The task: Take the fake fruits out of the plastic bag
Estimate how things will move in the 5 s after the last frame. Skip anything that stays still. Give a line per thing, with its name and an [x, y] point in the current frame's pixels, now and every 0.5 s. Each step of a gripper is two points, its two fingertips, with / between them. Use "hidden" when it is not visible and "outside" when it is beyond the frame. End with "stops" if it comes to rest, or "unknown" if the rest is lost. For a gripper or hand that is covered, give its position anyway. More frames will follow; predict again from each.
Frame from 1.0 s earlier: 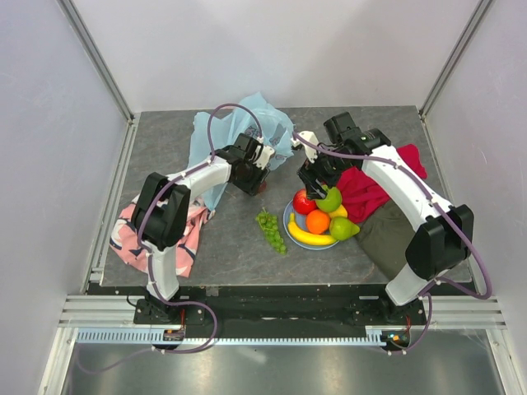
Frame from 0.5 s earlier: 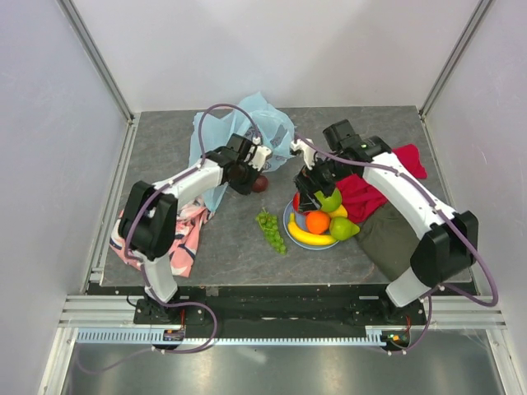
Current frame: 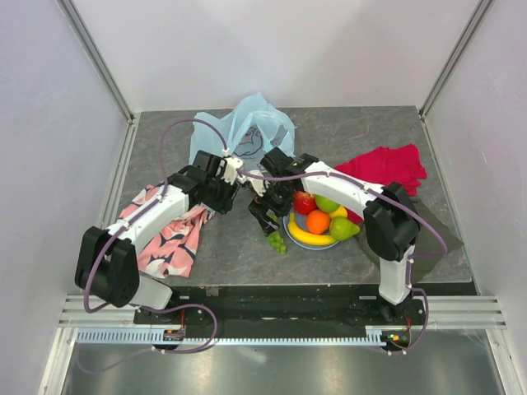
green grape bunch: [271, 230] [272, 237] [286, 226] [298, 219] [301, 222] [303, 223] [300, 226] stops
robot's left gripper: [220, 200]/[232, 208] [207, 191]/[221, 196] [209, 185]/[223, 190] [213, 184]/[226, 188] [215, 186]/[228, 190] [216, 186]/[229, 190] [220, 185]/[234, 190] [249, 174]/[266, 185] [252, 173]/[270, 184] [252, 178]/[267, 187] [251, 181]/[265, 191]
robot's right gripper: [266, 235]/[276, 217] [265, 236]/[268, 230] [281, 218]/[281, 218] [295, 214]/[295, 214] [297, 215]/[297, 215] [294, 220]/[302, 208] [288, 220]/[300, 203] [301, 191]/[320, 171] [324, 176]/[346, 161] stops

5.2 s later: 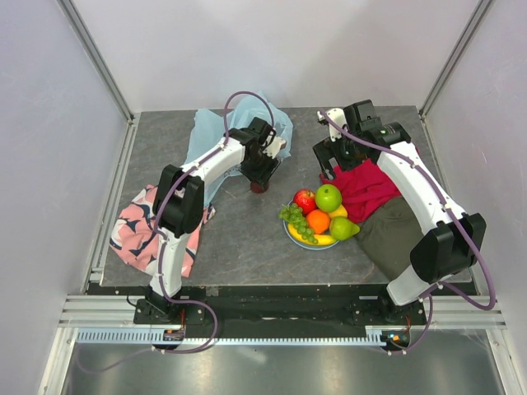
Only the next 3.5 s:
dark red plum: [259, 184] [259, 185] [271, 183] [298, 204] [308, 215] [308, 212] [308, 208] [308, 208]
robot's left gripper: [253, 180]/[265, 188] [254, 182]/[263, 188] [260, 179]/[268, 185] [296, 201]/[302, 211] [303, 211]/[309, 220] [300, 204]/[310, 220] [290, 183]/[305, 203] [231, 148]/[253, 162]
robot's right gripper: [324, 176]/[347, 162] [324, 176]/[347, 162] [328, 175]/[351, 161] [332, 173]/[356, 160] [337, 171]/[362, 158] [339, 171]/[364, 158] [341, 167]/[366, 154] [346, 156]/[374, 147]

